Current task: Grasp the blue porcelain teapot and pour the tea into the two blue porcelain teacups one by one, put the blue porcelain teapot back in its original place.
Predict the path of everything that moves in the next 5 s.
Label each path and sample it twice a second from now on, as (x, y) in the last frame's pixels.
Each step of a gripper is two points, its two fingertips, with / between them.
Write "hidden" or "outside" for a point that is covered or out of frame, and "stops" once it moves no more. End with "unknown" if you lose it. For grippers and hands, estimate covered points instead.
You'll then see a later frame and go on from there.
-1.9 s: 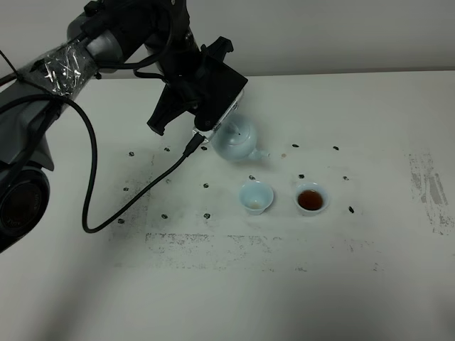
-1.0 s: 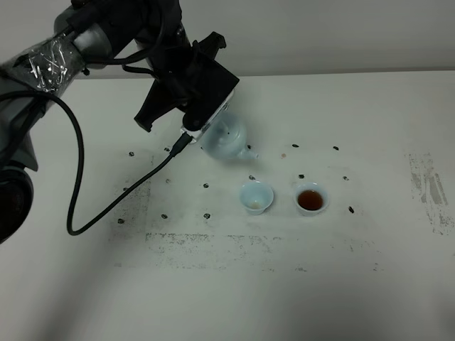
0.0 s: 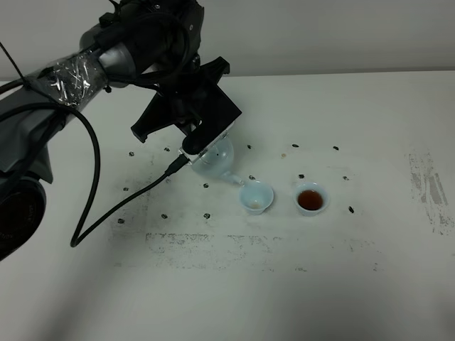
pale blue porcelain teapot: (213, 155) (220, 144) (226, 138) (232, 138) (235, 140) (234, 140) (236, 140) (240, 140) stops
black robot gripper: (190, 135)/(193, 131) (200, 122)/(204, 119) (209, 114)/(213, 111) (217, 112)/(221, 109) (223, 113)/(227, 110) (224, 113)/(228, 110) (226, 112)/(231, 109) (231, 112)/(236, 109) (235, 111)/(240, 109) stops

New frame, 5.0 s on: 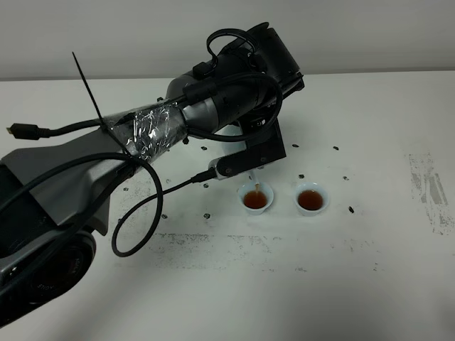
pale blue porcelain teapot: (242, 140) (242, 139) (243, 140) (245, 143) (246, 147) (242, 151) (229, 153) (223, 158) (219, 145) (215, 122) (199, 115)
black robot gripper: (235, 111)/(240, 109) (235, 110)/(240, 108) (235, 111)/(240, 109) (235, 115)/(240, 113) (235, 119)/(240, 116) (223, 130)/(227, 126) (203, 142)/(206, 137) (193, 152)/(195, 146) (187, 138)/(189, 132) (181, 117)/(183, 111) (164, 115)/(166, 109)

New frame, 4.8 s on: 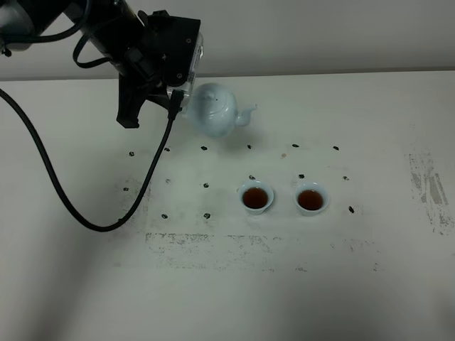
pale blue porcelain teapot: (213, 110) (168, 125) (123, 140) (93, 156) (109, 161) (127, 166) (126, 169) (124, 172) (122, 175) (117, 173) (112, 170)
black robot gripper: (178, 109)/(180, 103) (134, 130)/(135, 123) (90, 151)/(90, 143) (61, 170)/(61, 163) (78, 175)/(78, 167) (98, 178)/(97, 170) (97, 180)/(96, 172) (95, 183)/(95, 175) (94, 185)/(94, 178) (88, 182)/(88, 174) (82, 178)/(82, 171)

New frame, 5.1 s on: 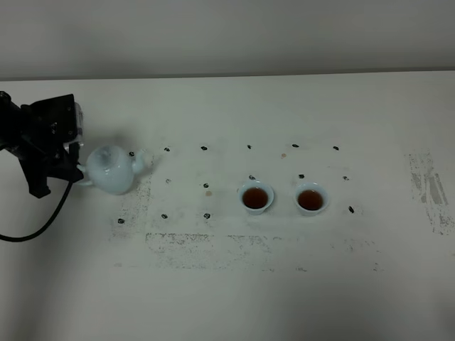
pale blue porcelain teapot: (111, 170) (124, 173) (118, 174) stops
black robot gripper: (81, 178)/(81, 170) (94, 178)/(95, 171) (87, 180)/(88, 173) (89, 178)/(90, 171) (88, 185)/(88, 172) (84, 202)/(80, 167) (72, 184)/(63, 141) (47, 128)/(56, 112) (19, 93)/(31, 89) outside outside

